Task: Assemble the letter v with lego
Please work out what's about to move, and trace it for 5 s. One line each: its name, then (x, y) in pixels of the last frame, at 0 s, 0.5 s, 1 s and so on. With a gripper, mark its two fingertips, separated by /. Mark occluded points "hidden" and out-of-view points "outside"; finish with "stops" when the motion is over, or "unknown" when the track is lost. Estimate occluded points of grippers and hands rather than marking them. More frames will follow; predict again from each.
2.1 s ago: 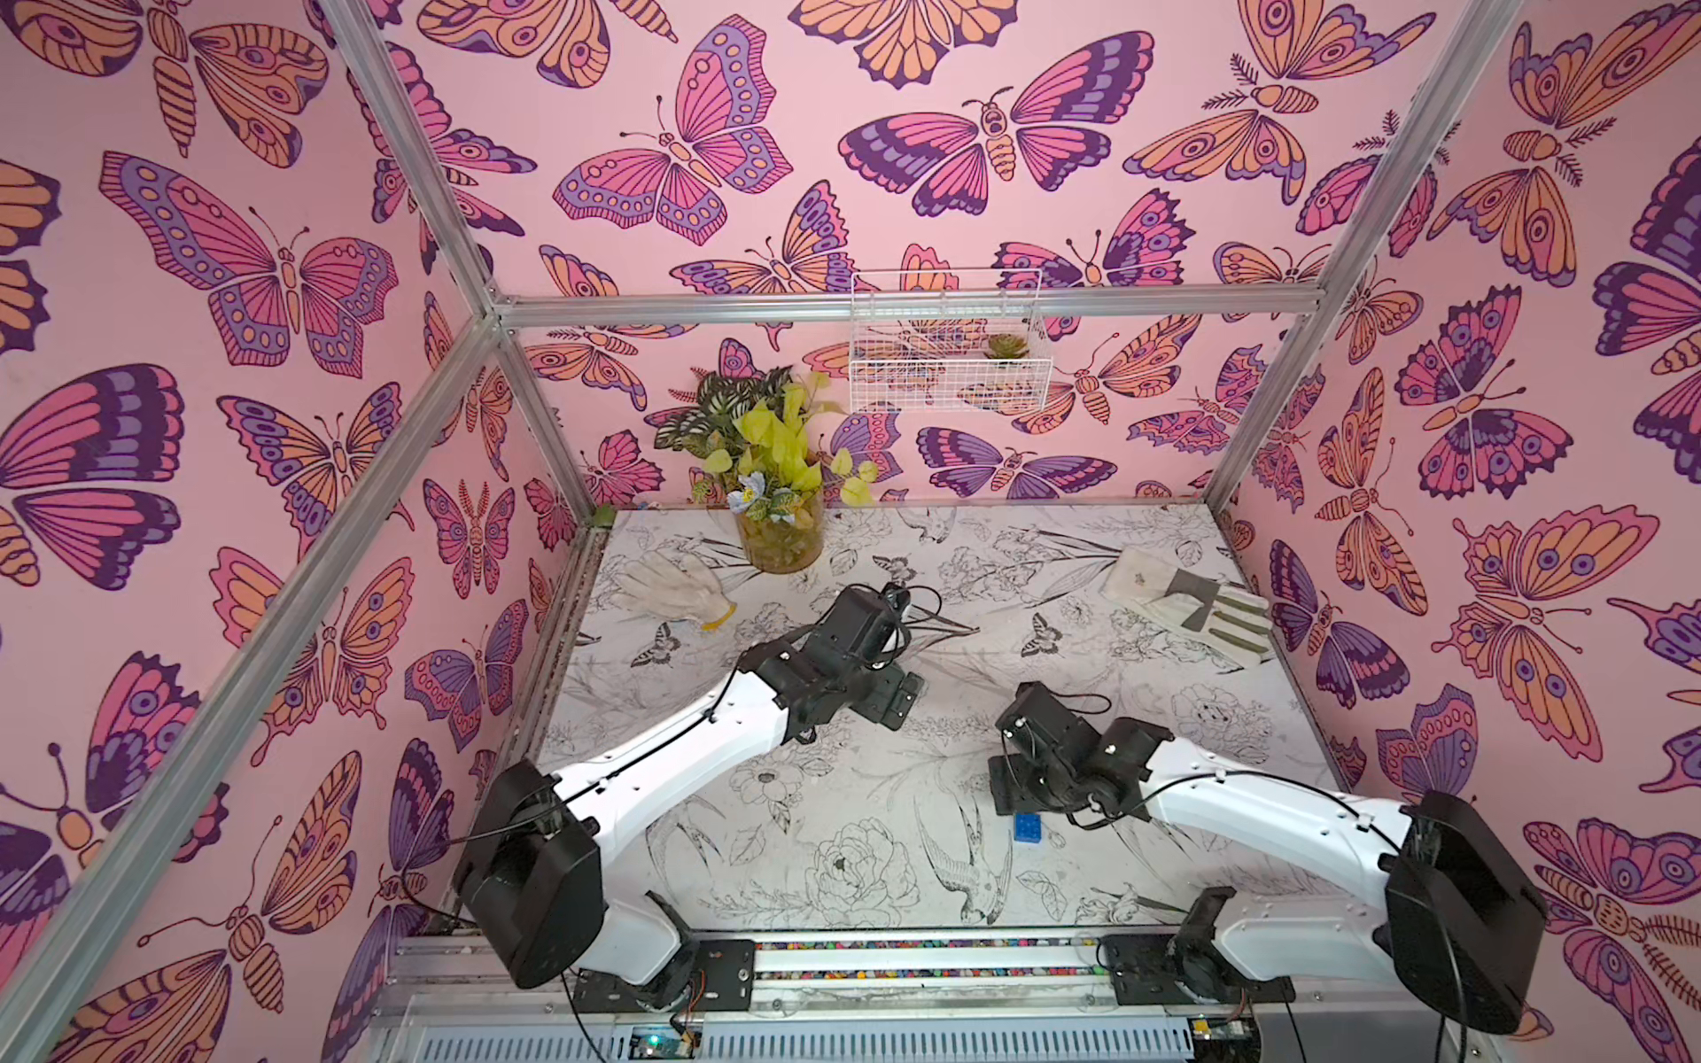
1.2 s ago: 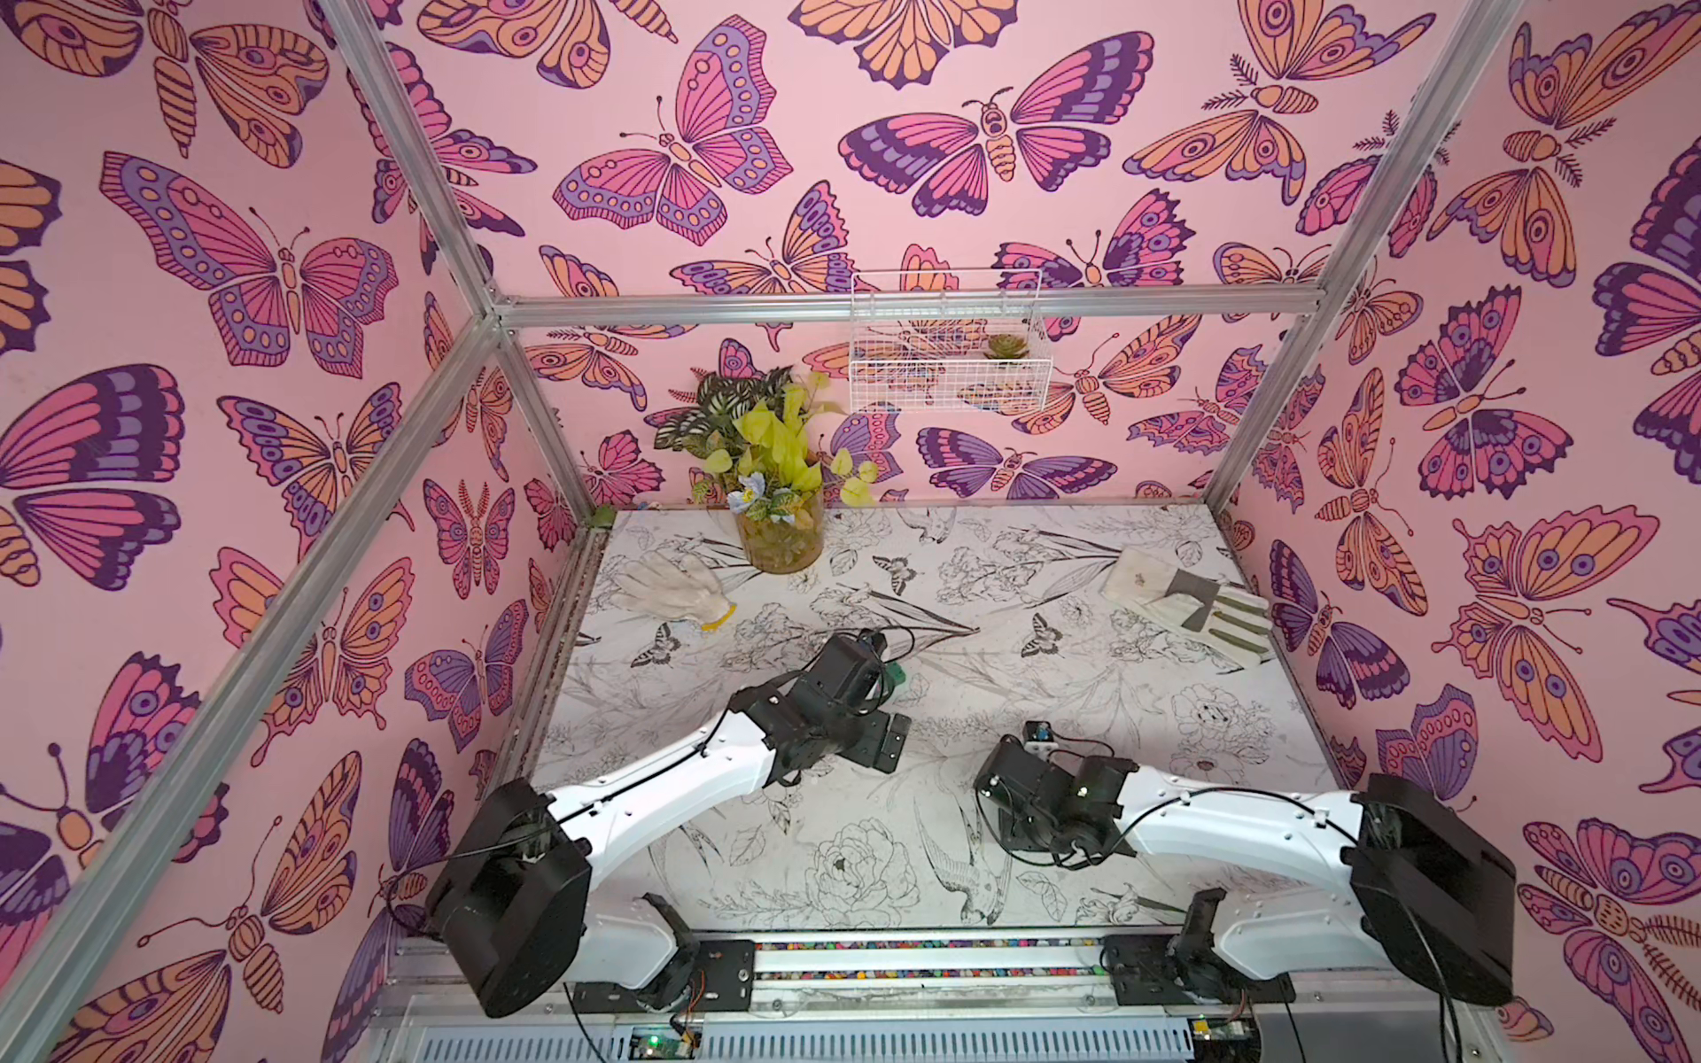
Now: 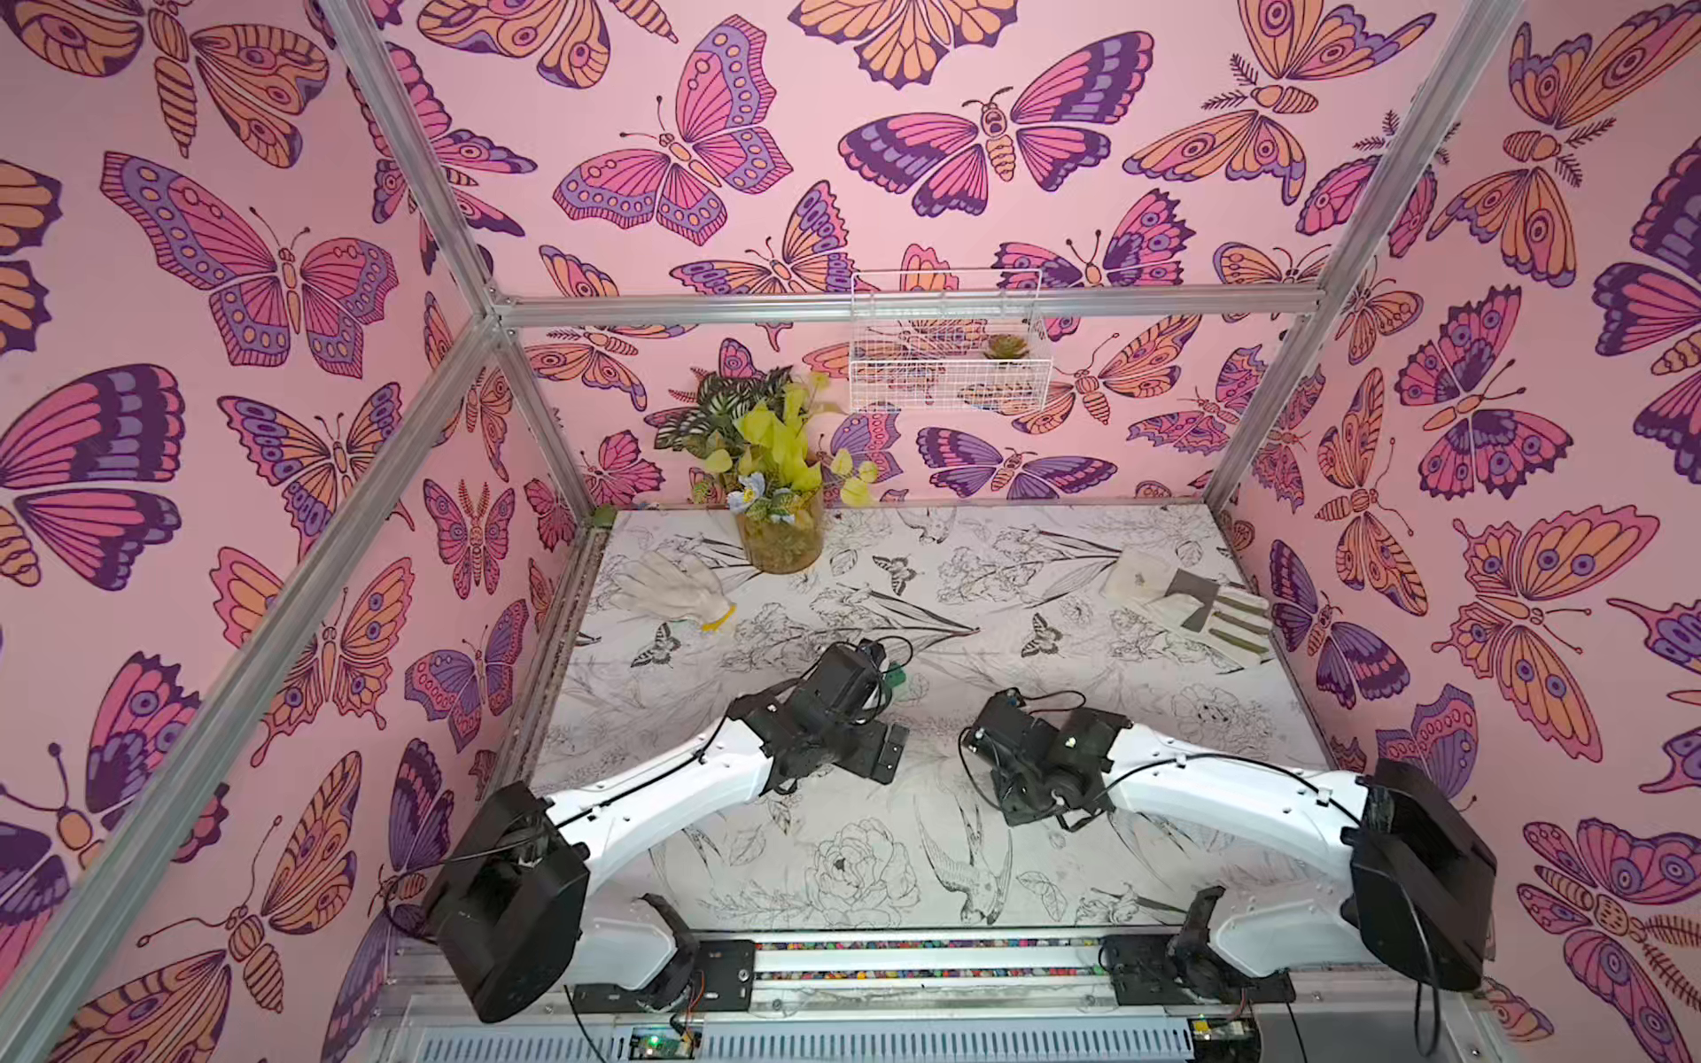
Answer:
robot's right gripper: (1016, 797)/(1040, 790) (1025, 804)/(1047, 794) (998, 806)/(1019, 797) (987, 780)/(1008, 770) (986, 769)/(1008, 760) (986, 778)/(1007, 770) (982, 775)/(1004, 768) (986, 779)/(1009, 774) stops

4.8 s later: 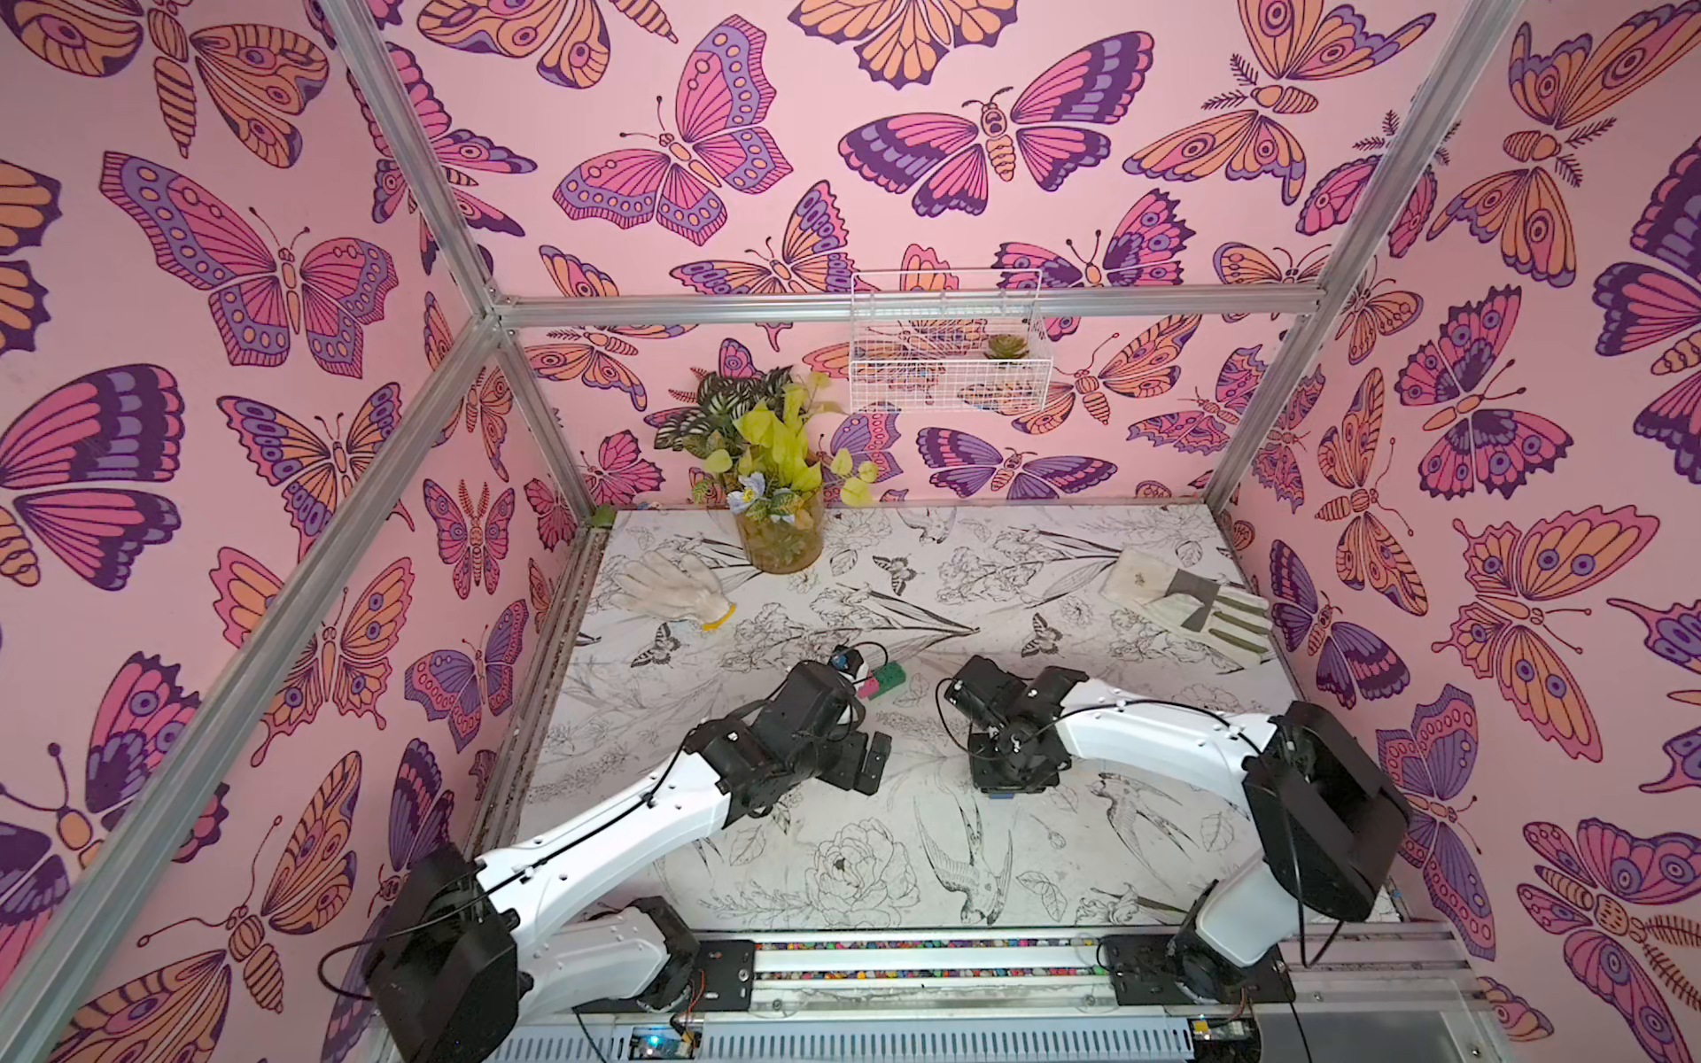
blue lego brick: (999, 784) (999, 784) (999, 784) (999, 784) (999, 784) (999, 784) (999, 784) hidden (965, 702) (962, 702) (949, 694)
robot's left gripper: (822, 725)/(887, 750) (820, 727)/(885, 753) (819, 728)/(885, 754) (819, 729)/(885, 754) (819, 729)/(884, 755) (818, 733)/(883, 759) (818, 734)/(883, 759) (805, 728)/(872, 749) (800, 726)/(865, 741) (807, 701)/(869, 710) (794, 684)/(857, 688)
robot's right gripper: (987, 784)/(1011, 784) (984, 784)/(1007, 781) (985, 782)/(1008, 779) (972, 778)/(1014, 774) (976, 785)/(1009, 781) (979, 780)/(1008, 778) (982, 779)/(1005, 777) (969, 742)/(991, 739) (946, 700)/(967, 695) (940, 702)/(960, 696) (924, 692)/(944, 685)

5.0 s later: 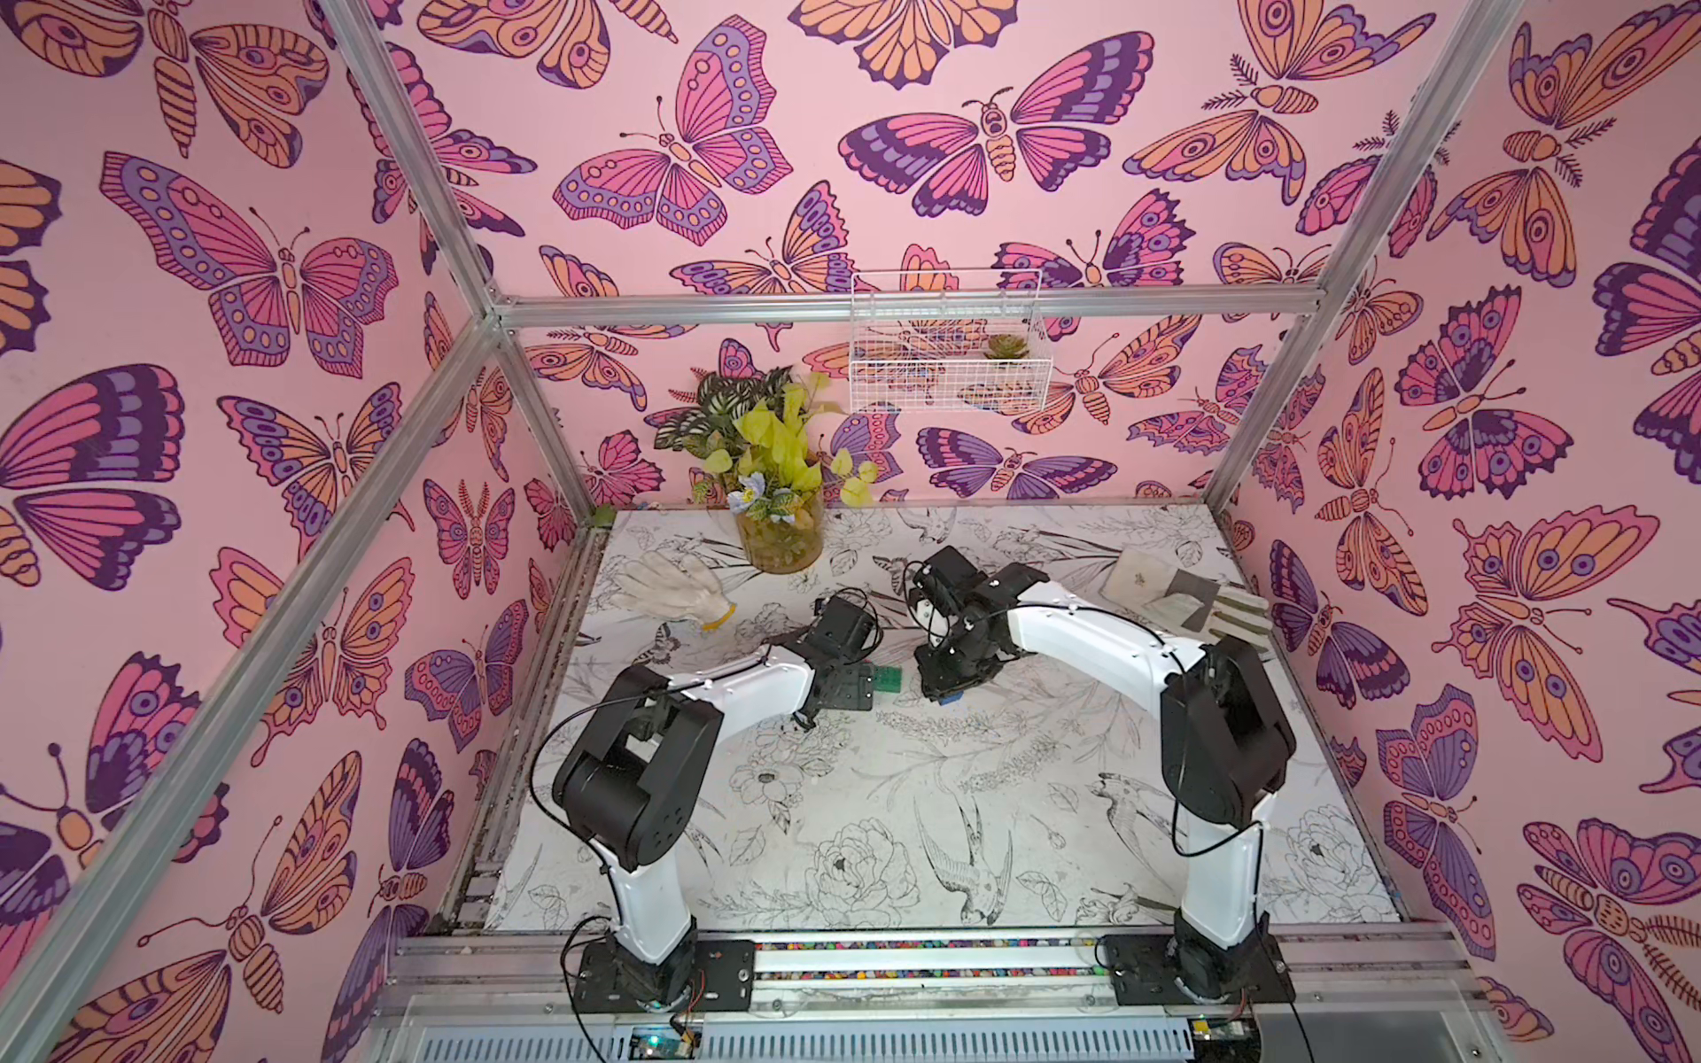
blue lego brick: (949, 694) (936, 683) (914, 691) hidden hidden hidden hidden hidden hidden hidden (909, 688)
robot's left gripper: (794, 684)/(857, 688) (784, 672)/(847, 674) (772, 679)/(837, 679) (760, 678)/(827, 675) stops
robot's right gripper: (924, 692)/(944, 685) (909, 685)/(927, 677) (892, 692)/(908, 682) (894, 691)/(907, 677) (890, 684)/(902, 669) (892, 685)/(904, 669) (890, 684)/(901, 668) (887, 690)/(897, 674) stops

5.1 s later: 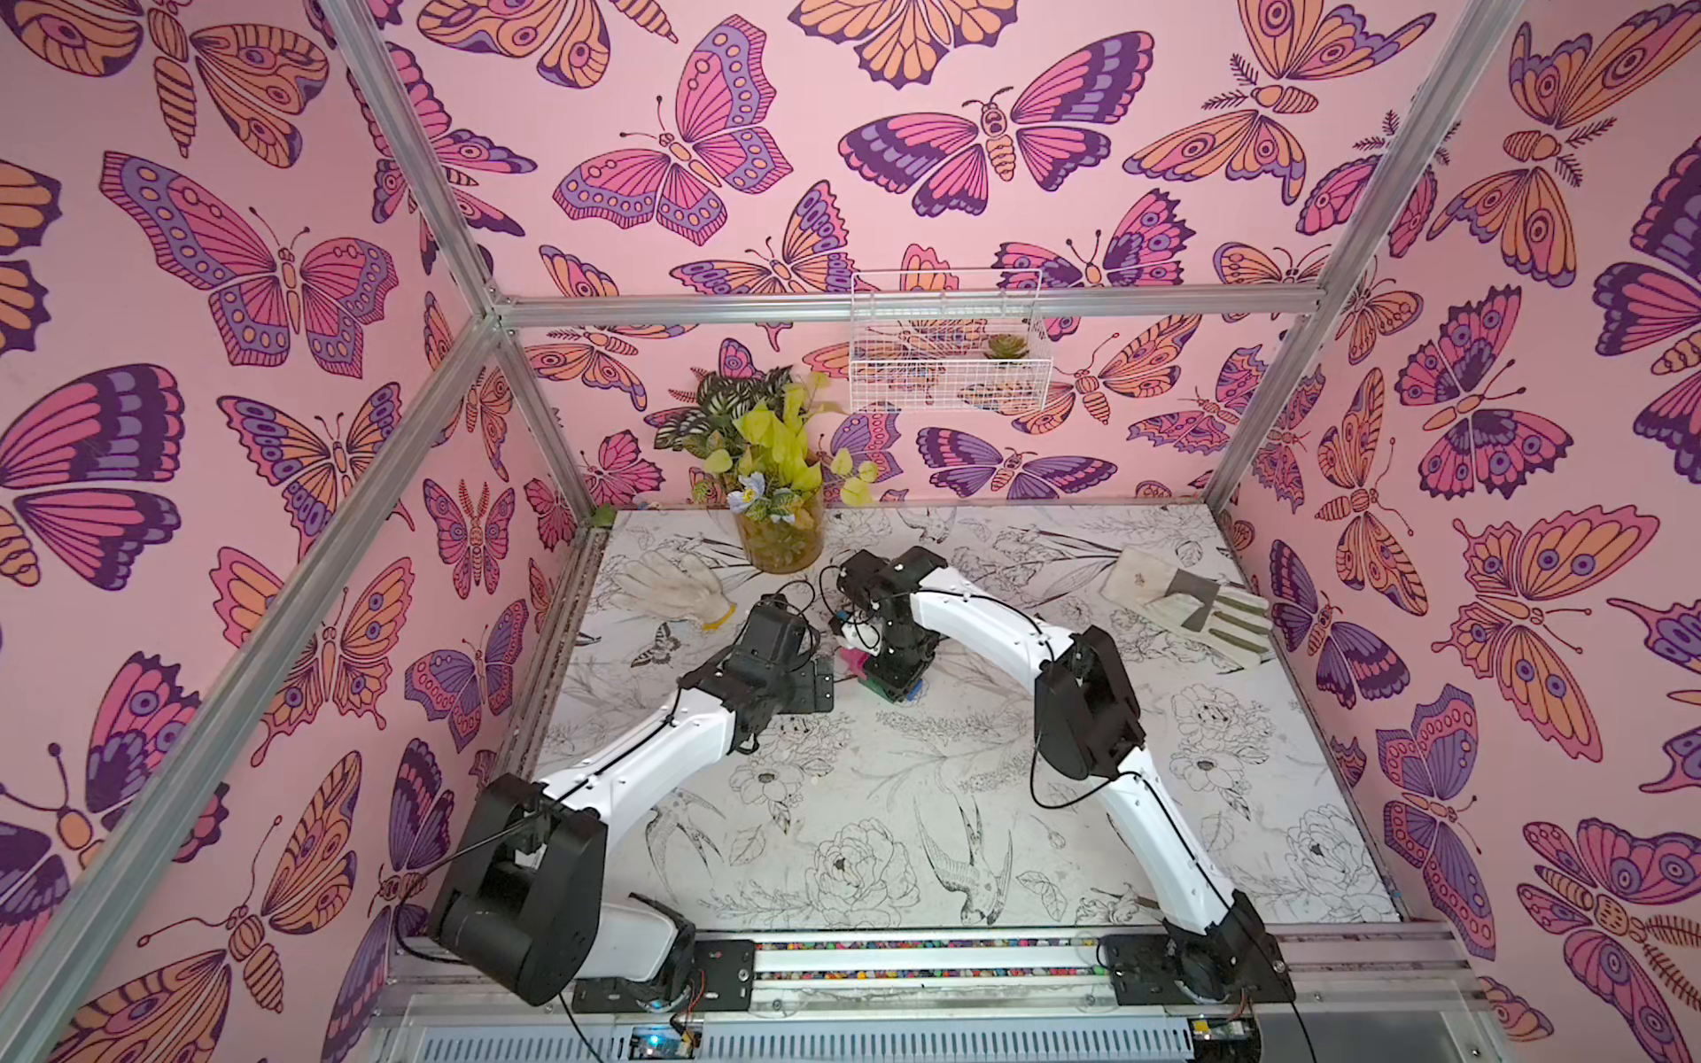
blue lego brick: (909, 688) (909, 688) (907, 690) (904, 691) (901, 691) (901, 706) (901, 734) (901, 749) stops
pink, green and black lego assembly: (869, 672) (869, 675) (867, 677) (865, 677) (864, 675) (861, 692) (856, 723) (856, 739) stops
robot's left gripper: (757, 679)/(824, 679) (757, 680)/(823, 679) (757, 681)/(823, 680) (755, 684)/(821, 684) (754, 685)/(821, 685) (750, 684)/(818, 684) (738, 682)/(809, 681) (734, 688)/(805, 687) (733, 690)/(804, 689) (733, 693)/(804, 691) (693, 668)/(768, 666)
robot's right gripper: (890, 699)/(902, 684) (890, 700)/(902, 684) (884, 702)/(896, 686) (877, 707)/(897, 684) (874, 698)/(888, 683) (870, 701)/(883, 688) (865, 751)/(876, 742) (864, 766)/(874, 759) (860, 766)/(875, 756) (858, 733)/(885, 715) (910, 663)/(956, 635)

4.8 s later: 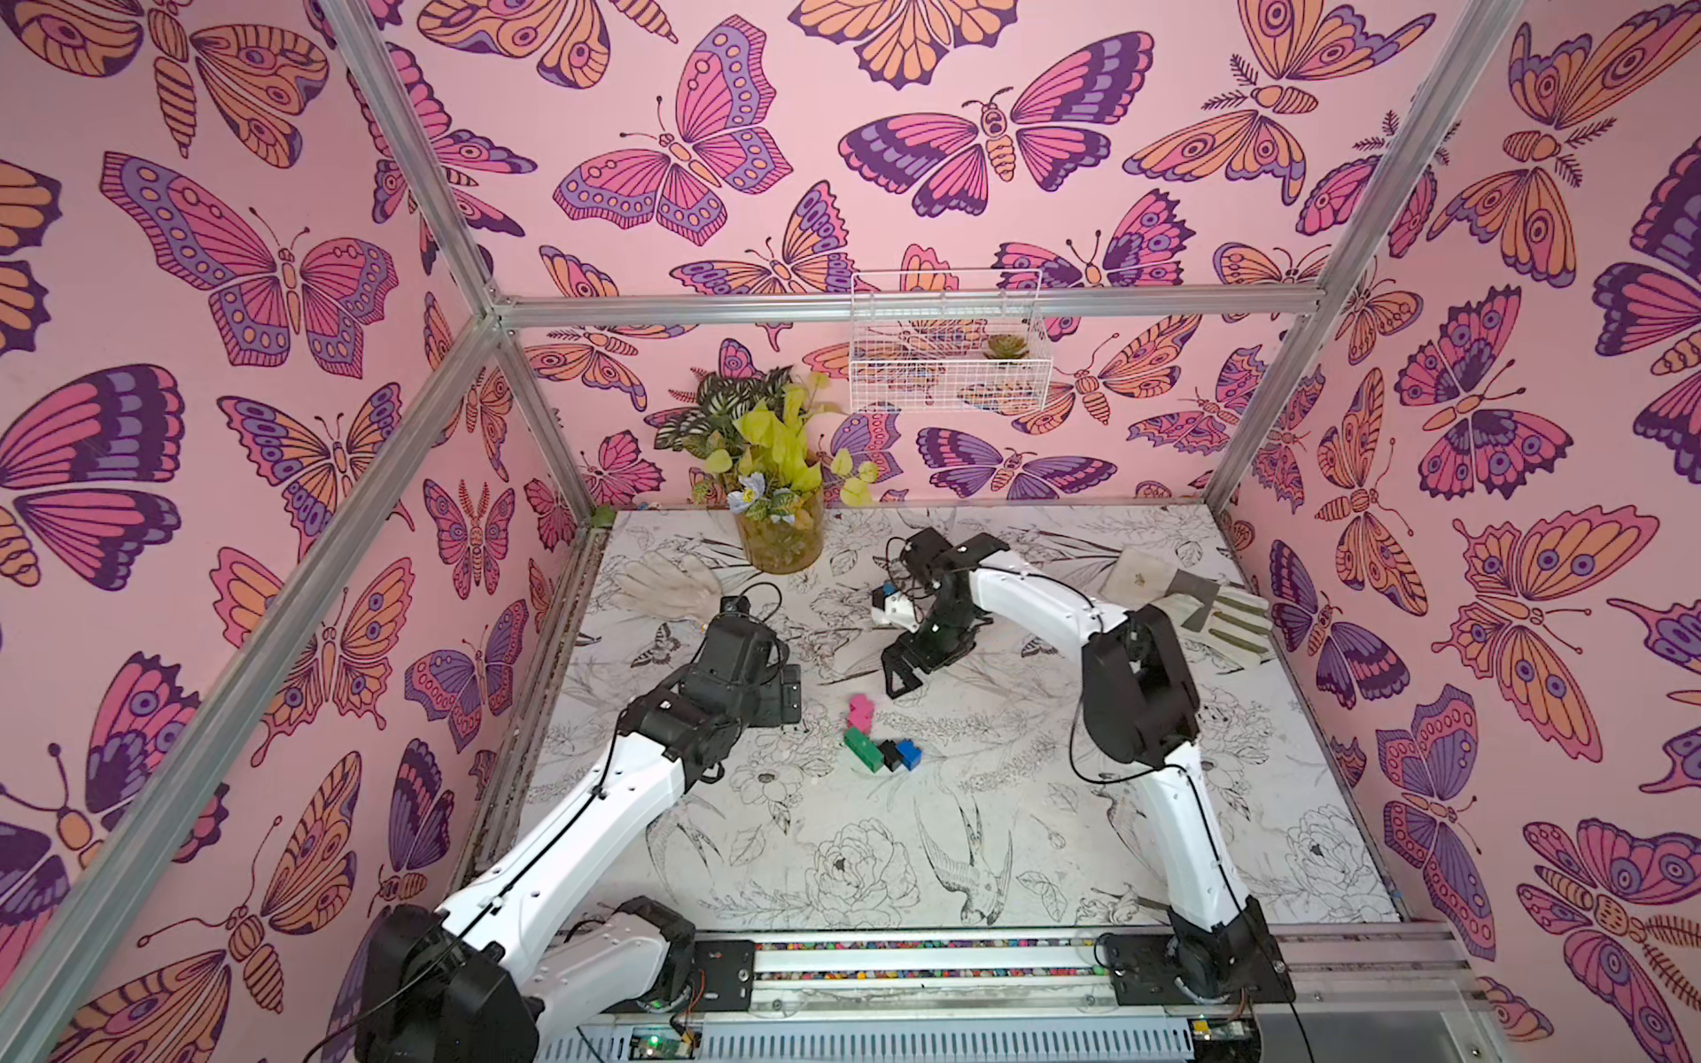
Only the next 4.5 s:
blue lego brick: (909, 752) (909, 752) (909, 752) (912, 752) (914, 752) hidden hidden (928, 691) stops
pink, green and black lego assembly: (869, 736) (869, 736) (869, 736) (871, 734) (874, 731) (882, 721) (887, 710) stops
robot's left gripper: (713, 682)/(787, 681) (687, 667)/(762, 665) (675, 663)/(749, 656) (675, 663)/(749, 656) (674, 663)/(748, 655) (657, 667)/(729, 661) (639, 651)/(710, 641) (653, 659)/(718, 652) stops
robot's right gripper: (888, 694)/(928, 667) (877, 697)/(923, 657) (867, 740)/(912, 697) (861, 756)/(906, 711) (878, 760)/(922, 714) (899, 753)/(946, 711) (904, 728)/(953, 692) (984, 651)/(1048, 629) (1117, 677)/(1191, 680) (1115, 645)/(1183, 653)

